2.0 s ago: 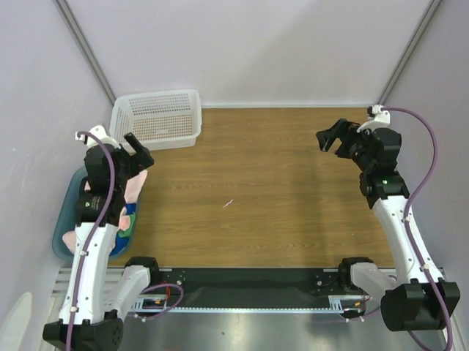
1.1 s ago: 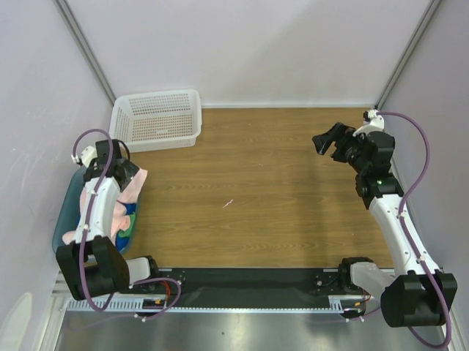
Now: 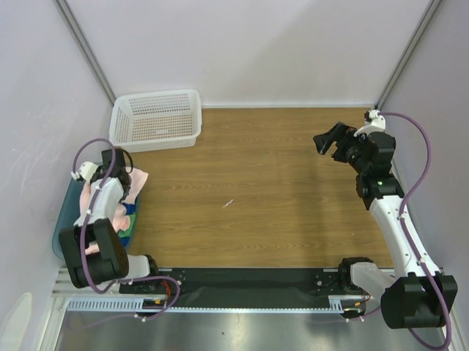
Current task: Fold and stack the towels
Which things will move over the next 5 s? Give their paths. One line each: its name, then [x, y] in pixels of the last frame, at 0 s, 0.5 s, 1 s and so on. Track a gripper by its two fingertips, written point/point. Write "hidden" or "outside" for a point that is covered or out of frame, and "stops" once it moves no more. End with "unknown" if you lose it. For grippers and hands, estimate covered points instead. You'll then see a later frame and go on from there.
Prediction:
pink towel: [105, 212] [109, 197] [167, 183] [244, 193] [258, 195] [259, 196] [260, 197] [261, 197] [264, 198] [260, 201] [249, 201]
robot's left gripper: [118, 197]/[118, 197] [120, 146]/[120, 146] [206, 120]/[206, 120] [297, 156]/[297, 156] [290, 185]/[313, 195] [203, 216]/[227, 211] [201, 235]/[222, 231] [212, 228]/[213, 228] [208, 204]/[208, 204] [178, 189]/[178, 189] [174, 187]/[174, 187]
robot's right gripper: [315, 137]/[337, 142] [312, 137]/[332, 142] [315, 140]/[335, 148] [345, 147]/[366, 163] [345, 160]/[365, 176] [337, 170]/[356, 186] [334, 174]/[353, 188] [334, 176]/[354, 190] [331, 192]/[348, 208] [316, 191]/[333, 200] [286, 211]/[302, 220]

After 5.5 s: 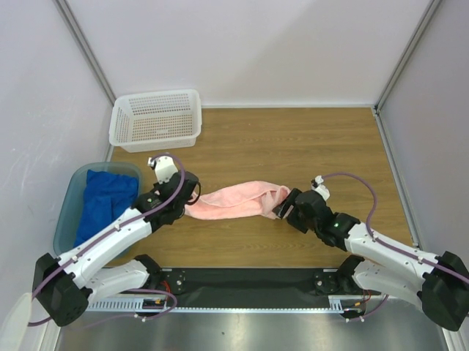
pink towel: [237, 201] [237, 201] [253, 197] [251, 198] [258, 206] [260, 200] [255, 197] [258, 208] [258, 219] stops
robot's left gripper: [178, 190]/[178, 190] [177, 189]/[177, 189] [173, 189]/[173, 189] [154, 184]/[154, 184] [167, 190]/[167, 190] [172, 178]/[172, 178] [152, 167]/[152, 167] [181, 195]/[181, 195] [179, 196]/[179, 196] [173, 198]/[173, 198] [172, 199]/[172, 199]
robot's right gripper: [274, 209]/[288, 219] [286, 206]/[289, 208] [313, 181]/[313, 181] [345, 194]/[345, 194] [351, 201]/[351, 201] [351, 176]/[351, 176] [364, 163]/[367, 164] [341, 202]/[341, 202] [328, 200]/[339, 210] [343, 194]/[352, 211] [333, 205]/[331, 229]

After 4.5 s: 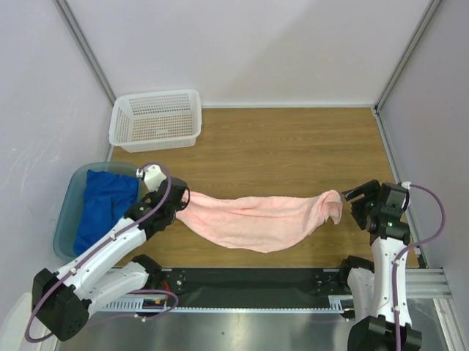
pink towel: [258, 219] [258, 219] [258, 219] [258, 219] [257, 219] [256, 219] [257, 214] [260, 200] [264, 185] [259, 215] [253, 212]
robot's left gripper: [173, 198]/[173, 198] [172, 199]/[172, 199] [173, 198]/[173, 198] [174, 197]/[174, 197] [174, 198]/[174, 198] [173, 198]/[173, 198] [170, 194]/[170, 194] [159, 155]/[159, 155] [146, 166]/[146, 166] [164, 198]/[164, 198] [170, 191]/[170, 191]
robot's right gripper: [344, 193]/[353, 211] [332, 206]/[330, 230] [343, 193]/[337, 218] [347, 196]/[340, 219] [342, 204]/[333, 224] [341, 206]/[336, 217] [342, 204]/[342, 204] [363, 133]/[363, 133] [356, 142]/[356, 142] [334, 172]/[334, 172] [333, 178]/[333, 178]

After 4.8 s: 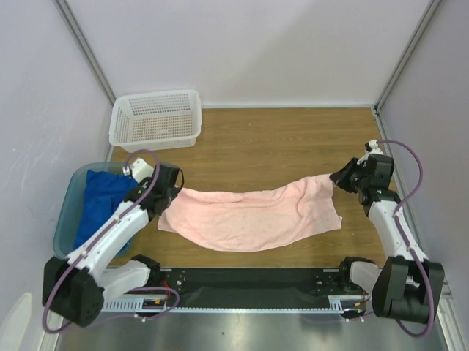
pink towel: [253, 216] [253, 205] [254, 195] [260, 197] stops
robot's left gripper: [168, 191]/[168, 191] [174, 183]/[174, 183] [162, 188]/[162, 188] [160, 182]/[169, 176] [168, 183]/[189, 172] [183, 192]/[192, 171] [186, 185]/[188, 163] [177, 184]/[176, 166] [174, 177]/[174, 177] [169, 152]/[169, 152] [167, 182]/[167, 182]
robot's right gripper: [332, 176]/[332, 176] [335, 172]/[335, 172] [355, 165]/[355, 165] [357, 173]/[357, 173] [354, 174]/[354, 174] [352, 172]/[352, 172] [352, 171]/[352, 171] [352, 172]/[352, 172] [353, 171]/[353, 171] [356, 166]/[356, 166] [351, 181]/[351, 182]

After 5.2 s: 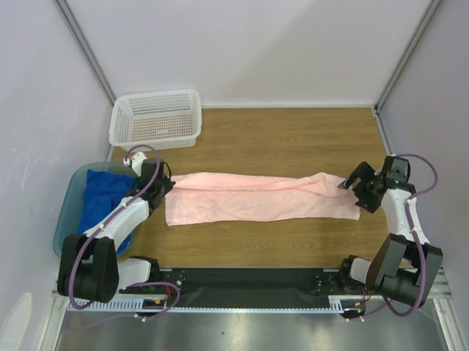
pink towel: [261, 197] [262, 197] [262, 197] [262, 197] [261, 194] [256, 188] [251, 192] [248, 198] stops
robot's left gripper: [167, 183]/[167, 183] [167, 185]/[167, 185] [168, 184]/[168, 184] [168, 184]/[168, 184] [168, 184]/[168, 184] [166, 179]/[166, 179] [162, 173]/[162, 173] [163, 178]/[163, 178] stops
robot's right gripper: [340, 186]/[356, 202] [353, 159]/[364, 180] [350, 140]/[362, 157] [341, 156]/[356, 168] [339, 166]/[346, 171] [343, 143]/[343, 143] [330, 174]/[340, 178] [331, 163]/[347, 180] [335, 178]/[343, 196] [328, 184]/[336, 199] [327, 192]/[327, 192]

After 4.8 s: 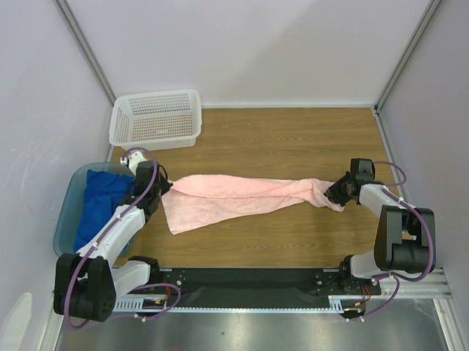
robot's right gripper: [325, 195]/[325, 195] [336, 163]/[336, 163] [315, 185]/[331, 191] [315, 180]/[330, 198] [324, 190]/[331, 209] [324, 198]/[324, 198] [328, 167]/[328, 167] [311, 193]/[326, 206] [319, 189]/[322, 212] [341, 189]/[336, 208] [333, 181]/[336, 200]

